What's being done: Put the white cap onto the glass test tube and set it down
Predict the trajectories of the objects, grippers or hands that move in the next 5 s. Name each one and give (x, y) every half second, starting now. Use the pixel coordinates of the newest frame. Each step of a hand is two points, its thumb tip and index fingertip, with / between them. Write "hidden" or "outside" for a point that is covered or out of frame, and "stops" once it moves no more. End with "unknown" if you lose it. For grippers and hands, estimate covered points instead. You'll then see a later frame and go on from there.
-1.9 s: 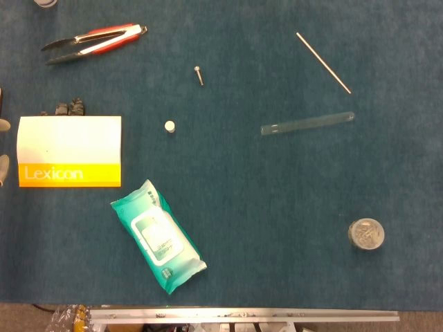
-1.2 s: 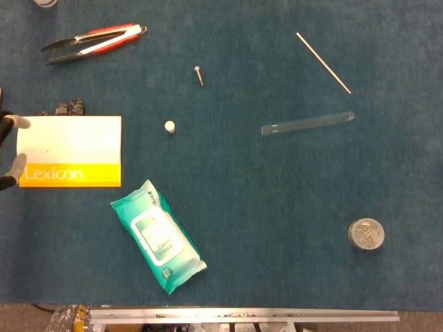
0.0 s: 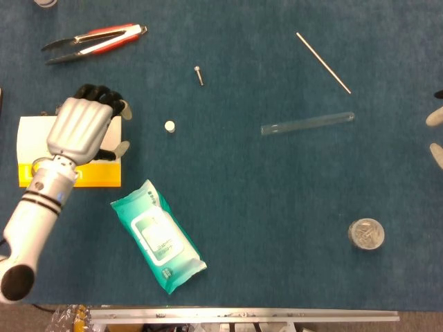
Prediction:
white cap: (170, 127) (170, 127) (170, 127) (170, 127) (170, 127) (170, 127) (170, 127) (171, 127) (159, 120) (125, 108) (103, 110)
left robot hand: (127, 143)/(129, 118) (148, 133)/(147, 110) (164, 135)/(164, 114) (171, 137)/(171, 117) (173, 137)/(173, 118) (172, 136)/(173, 119) (169, 133)/(172, 120) (169, 133)/(173, 120) (158, 126)/(162, 113) (124, 115)/(127, 102) (101, 117)/(105, 103)
right robot hand: (432, 145)/(428, 123) (437, 147)/(432, 125) (442, 148)/(440, 126) outside outside outside outside outside outside (415, 138)/(408, 117) (367, 137)/(357, 119)

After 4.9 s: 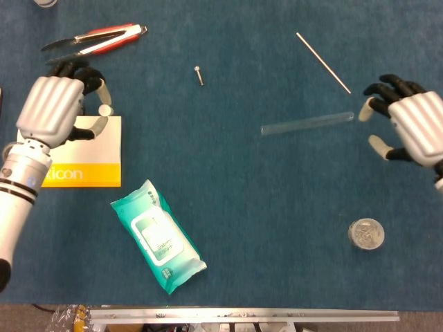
white cap: (106, 111) (90, 109) (86, 111) (83, 113) (81, 115) (80, 116) (78, 116) (77, 114) (73, 104) (74, 93) (87, 88)
glass test tube: (307, 123) (307, 123) (307, 123) (307, 123) (307, 123) (308, 123) (309, 123) (308, 122) (303, 118) (292, 115) (272, 117)
left robot hand: (105, 118)/(108, 104) (89, 117)/(91, 102) (84, 119)/(87, 104) (81, 120)/(85, 105) (80, 122)/(83, 107) (78, 123)/(82, 108) (77, 123)/(81, 109) (75, 122)/(79, 107) (72, 112)/(75, 97) (73, 101)/(75, 85) (85, 97)/(88, 80)
right robot hand: (371, 138)/(361, 119) (350, 135)/(341, 118) (328, 133)/(319, 116) (311, 131)/(303, 116) (305, 131)/(298, 117) (303, 130)/(298, 119) (303, 130)/(299, 119) (302, 128)/(299, 118) (295, 124)/(293, 111) (284, 120)/(283, 107) (263, 121)/(262, 107)

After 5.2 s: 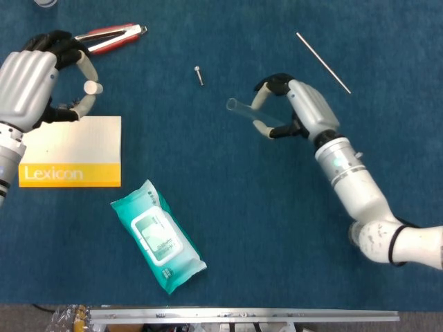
white cap: (93, 88) (117, 89) (130, 90) (136, 92) (140, 97) (144, 97) (143, 98) (142, 97) (143, 97) (146, 99) (147, 99)
glass test tube: (264, 118) (242, 117) (218, 115) (193, 117) (185, 115) (183, 115) (182, 116) (184, 115) (185, 114) stops
left robot hand: (91, 97)/(94, 80) (116, 97)/(119, 81) (127, 98)/(130, 82) (134, 100)/(137, 84) (138, 104)/(141, 88) (141, 105)/(144, 89) (140, 105)/(144, 89) (139, 104)/(143, 89) (140, 105)/(144, 89) (143, 107)/(147, 91) (144, 107)/(149, 91)
right robot hand: (255, 122)/(254, 109) (233, 121)/(233, 107) (210, 120)/(210, 106) (186, 122)/(185, 108) (179, 120)/(178, 107) (176, 121)/(175, 107) (175, 122)/(175, 108) (177, 121)/(176, 107) (178, 121)/(177, 107) stops

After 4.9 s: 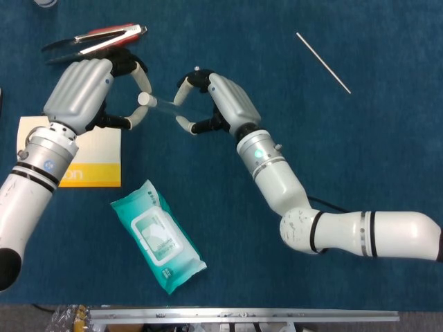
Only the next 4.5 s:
white cap: (147, 100) (146, 97) (146, 101) (170, 116) (193, 138) (197, 146) (194, 141) stops
glass test tube: (186, 112) (186, 110) (190, 110) (218, 118) (243, 133) (246, 138) (241, 130) stops
left robot hand: (144, 107)/(148, 92) (146, 108)/(151, 88) (142, 108)/(147, 55) (123, 96)/(125, 30) (108, 93)/(107, 25) (100, 92)/(96, 26) (95, 90)/(88, 26) (55, 99)/(54, 34) (2, 118)/(0, 54) outside
right robot hand: (177, 118)/(176, 104) (177, 116)/(176, 103) (184, 117)/(183, 103) (212, 125)/(210, 112) (236, 139)/(233, 128) (240, 144)/(236, 133) (246, 133)/(238, 101) (317, 107)/(313, 63) (417, 110)/(420, 64) outside

